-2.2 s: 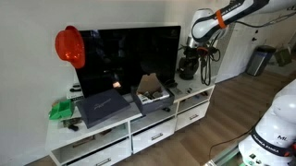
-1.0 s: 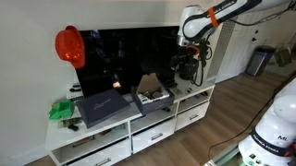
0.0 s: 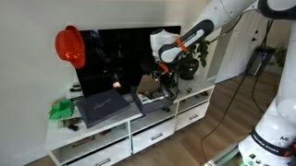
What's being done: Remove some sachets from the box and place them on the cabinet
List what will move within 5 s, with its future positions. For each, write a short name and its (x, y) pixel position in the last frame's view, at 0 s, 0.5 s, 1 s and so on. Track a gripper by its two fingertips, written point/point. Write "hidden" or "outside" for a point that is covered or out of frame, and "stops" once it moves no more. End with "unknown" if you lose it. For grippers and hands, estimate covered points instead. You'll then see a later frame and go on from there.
gripper: (169, 77)/(158, 81) (164, 81)/(154, 85) (164, 81)/(154, 86) (161, 87)/(152, 91) (160, 88)/(152, 94) (158, 92)/(151, 96) (158, 94)/(152, 98) (158, 96)/(156, 98) (156, 97)/(156, 97) (154, 95)/(153, 95) (149, 92)/(149, 92)

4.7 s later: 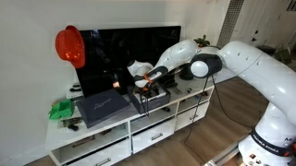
small clear sachet: (153, 93) (150, 92) (149, 90) (152, 88) (157, 86) (169, 85) (178, 84) (178, 85) (177, 87) (176, 88) (176, 89)
gripper: (150, 93)/(150, 93) (149, 91)/(149, 91) (147, 87)/(147, 87) (149, 81)/(149, 81) (155, 81)/(155, 81) (168, 77)/(168, 77) (178, 77)/(177, 77) (178, 78)/(178, 78) (178, 81)/(178, 81) (176, 83)/(176, 83) (174, 85)/(174, 86)

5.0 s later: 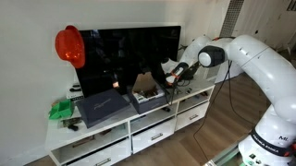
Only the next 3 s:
gripper: (174, 85)/(174, 86) (175, 86)/(175, 86) (175, 85)/(172, 86) (171, 82)/(164, 84) (173, 79)/(164, 80) (176, 72)/(166, 73) (178, 70)/(168, 71)

